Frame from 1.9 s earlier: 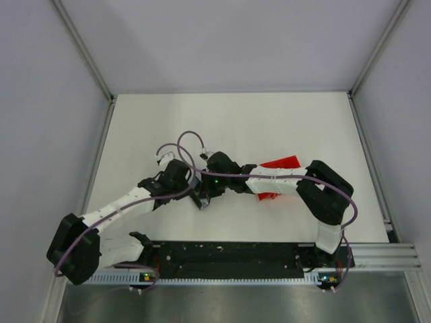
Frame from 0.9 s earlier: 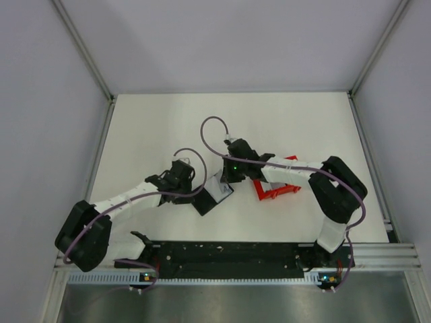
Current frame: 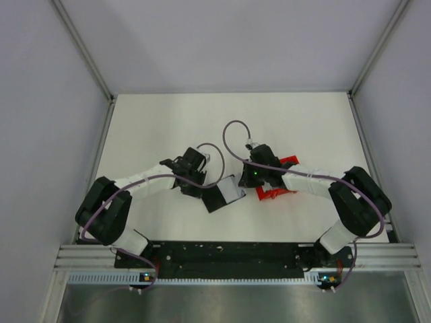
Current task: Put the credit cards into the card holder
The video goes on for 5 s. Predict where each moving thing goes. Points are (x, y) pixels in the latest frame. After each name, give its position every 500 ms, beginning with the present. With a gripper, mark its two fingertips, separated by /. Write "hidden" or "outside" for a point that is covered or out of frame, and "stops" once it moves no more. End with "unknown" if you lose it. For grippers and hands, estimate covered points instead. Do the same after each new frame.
black card holder: (223, 194) (227, 192) (228, 191) (228, 192) (227, 194) (225, 202) stops
silver credit card: (239, 188) (247, 189) (248, 189) (248, 189) (248, 189) (249, 190) (249, 196) (245, 198) (243, 198) (243, 198) (238, 196)
robot's left gripper: (199, 197)/(199, 197) (200, 200)/(201, 200) (202, 193)/(214, 190) (212, 194)/(219, 191) (215, 196)/(215, 196) (209, 204)/(209, 204) (209, 205)/(209, 205) stops
robot's right gripper: (240, 184)/(240, 184) (247, 187)/(247, 187) (247, 187)/(247, 187) (246, 187)/(246, 187) (247, 187)/(247, 187) (248, 189)/(248, 189) (247, 194)/(247, 194) (242, 198)/(242, 198) (244, 195)/(244, 195) (241, 197)/(241, 197) (232, 198)/(232, 198)

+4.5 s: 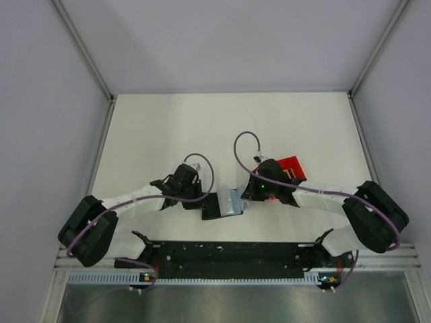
silver credit card: (243, 198) (238, 196) (233, 195) (229, 195) (227, 197) (225, 198) (228, 198) (231, 195) (226, 196) (227, 201) (229, 201)
robot's right gripper: (242, 197)/(242, 197) (233, 198)/(233, 198) (226, 199)/(226, 199) (220, 192)/(220, 192) (212, 200)/(212, 200) (215, 197)/(215, 197) (226, 197)/(226, 197) (232, 193)/(232, 193) (223, 191)/(223, 191) (221, 198)/(221, 198) (222, 198)/(222, 198)

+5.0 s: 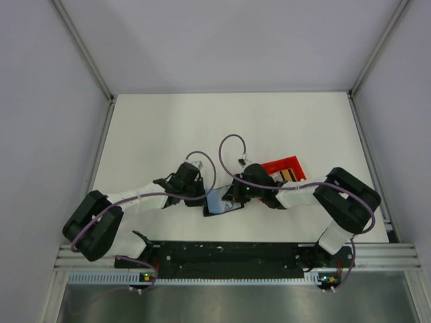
robot's left gripper: (208, 204)/(208, 204) (200, 206)/(201, 206) (181, 208)/(197, 204) (191, 210)/(201, 206) (199, 208)/(199, 208) (200, 206)/(200, 206) stops

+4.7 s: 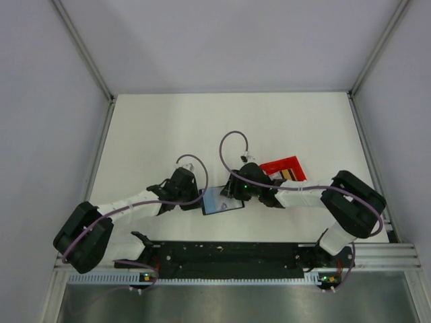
red plastic bin: (279, 178) (279, 178) (279, 178) (279, 178) (279, 178) (279, 178) (277, 178) (276, 179) (275, 180) (272, 181) (267, 182)
silver credit card: (226, 200) (221, 200) (217, 201) (215, 202) (212, 202) (211, 203) (212, 202) stops
silver credit card: (277, 180) (277, 180) (277, 180) (277, 180) (277, 180) (276, 180) (275, 181) (274, 181) (272, 182) (269, 182) (262, 180)
robot's right gripper: (221, 193)/(229, 194) (215, 198)/(223, 198) (215, 199)/(219, 199) (216, 200)/(216, 200) (212, 202)/(214, 202) (217, 190)/(225, 189) (257, 166)/(271, 167) (255, 181)/(269, 182) (254, 180)/(265, 182) (256, 180)/(262, 181) (260, 180)/(260, 180)

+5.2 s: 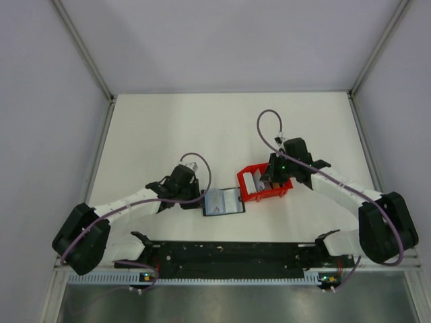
silver credit card: (259, 180) (260, 181) (263, 179) (252, 178) (224, 193) (209, 192) (210, 192) (212, 190) (215, 189) (217, 184) (222, 192)
robot's right gripper: (261, 179)/(261, 179) (262, 183)/(262, 183) (262, 181)/(262, 181) (253, 176)/(253, 176) (224, 199)/(224, 199) (209, 192)/(209, 192) (211, 190)/(211, 190) (211, 192)/(211, 192) (214, 193)/(214, 193) (217, 185)/(217, 185) (224, 198)/(224, 198)

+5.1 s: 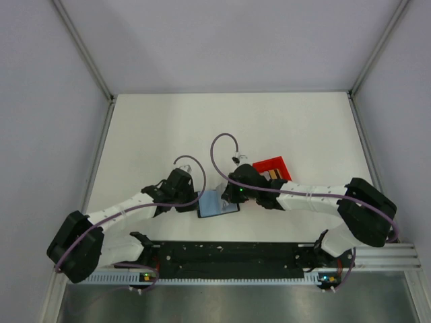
silver credit card: (224, 194) (224, 198) (223, 201) (220, 201) (218, 201) (217, 202) (216, 203) (211, 203) stops
robot's right gripper: (223, 196)/(223, 196) (222, 202)/(222, 202) (220, 200)/(220, 200) (218, 200)/(218, 200) (216, 201)/(219, 202) (218, 199)/(226, 199) (214, 200)/(221, 199) (208, 204)/(215, 203) (215, 194)/(224, 192) (240, 179)/(251, 179) (242, 179)/(253, 179)

